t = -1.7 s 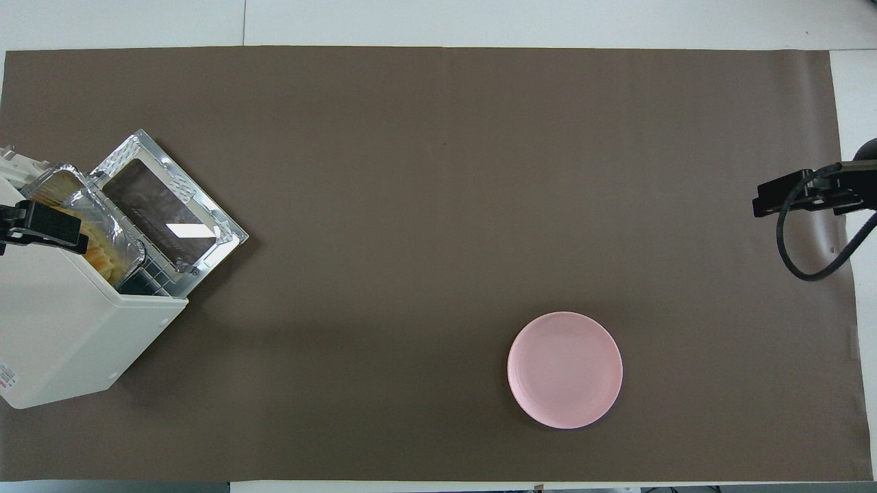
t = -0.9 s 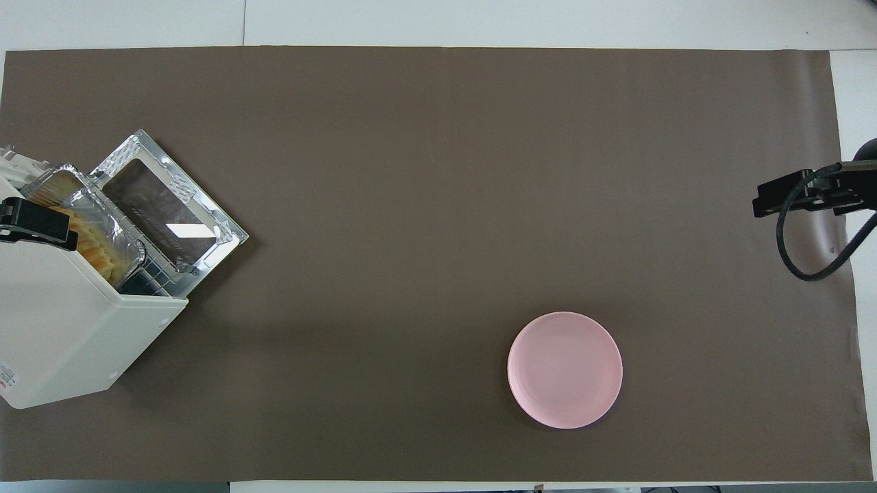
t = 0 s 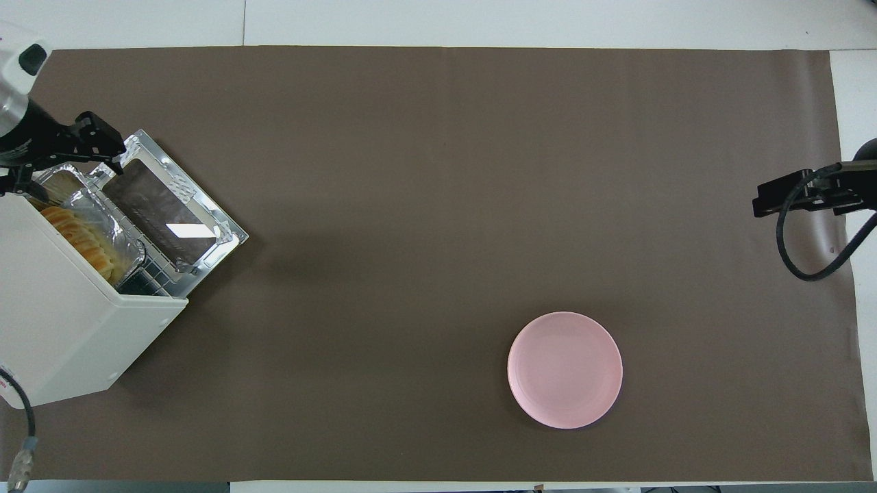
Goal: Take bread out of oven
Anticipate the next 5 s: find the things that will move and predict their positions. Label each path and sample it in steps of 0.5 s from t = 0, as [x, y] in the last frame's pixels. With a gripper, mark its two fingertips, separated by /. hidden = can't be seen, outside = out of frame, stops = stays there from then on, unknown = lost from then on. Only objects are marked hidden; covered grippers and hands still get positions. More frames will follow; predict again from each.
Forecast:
foil tray: [81, 230] [81, 230] [81, 230] [81, 230] [81, 230] [84, 230] [111, 216] [217, 208] [364, 232] [406, 244] [408, 245]
golden bread roll: [78, 241] [78, 241] [78, 241] [78, 241] [78, 241] [81, 240] [107, 222] [211, 207] [355, 230] [395, 242] [397, 242]
robot's left gripper: [110, 169]/[38, 194] [143, 163]/[82, 184] [160, 183]/[103, 203] [151, 179]/[94, 200] [147, 192]/[90, 212] [152, 208]/[104, 226] [134, 203]/[132, 204] [259, 182]/[258, 182] [416, 242]/[415, 242] [440, 243]/[439, 243] [451, 241]/[415, 241]

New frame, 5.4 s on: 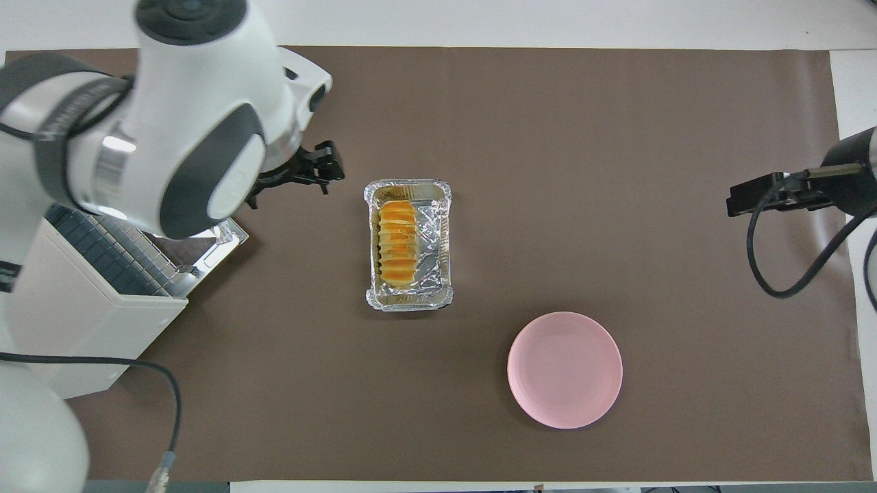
foil tray: [408, 245] [408, 245] [408, 245] [408, 245] [397, 244] [429, 213] [502, 206] [573, 221] [555, 231] stops
golden bread roll: [397, 242] [397, 242] [397, 242] [397, 242] [388, 242] [420, 211] [490, 206] [555, 221] [537, 230] stops
robot's left gripper: [313, 186]/[248, 200] [63, 203]/outside [76, 263]/outside [85, 256]/[6, 268] [95, 251]/[18, 262] [94, 251]/[18, 262] [84, 251]/[5, 263] stops
robot's right gripper: [807, 201]/[732, 207] [581, 194]/[520, 201] [479, 197]/[427, 198] [463, 233]/[416, 228] [435, 256]/[423, 255] [445, 234]/[444, 233] [566, 196]/[565, 196] [605, 225]/[605, 225] [595, 228]/[580, 227] [578, 203]/[532, 200] [574, 211]/[529, 207]

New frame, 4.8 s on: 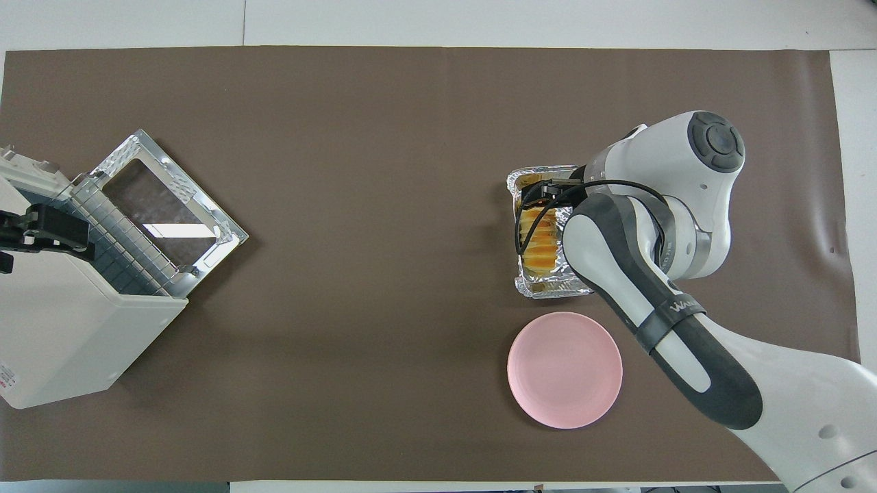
golden bread roll: [537, 230] [537, 230] [537, 230] [537, 230] [541, 230] [566, 277] [566, 356] [570, 368] stops
robot's right gripper: [573, 207]/[527, 204] [572, 215]/[531, 211] [568, 220]/[530, 217] [552, 224]/[532, 223] [547, 223]/[541, 223] [570, 255]/[565, 255] [568, 348]/[563, 348] [575, 361]/[568, 360] [594, 344]/[555, 342] [690, 285]/[622, 287] [785, 228]/[708, 233]

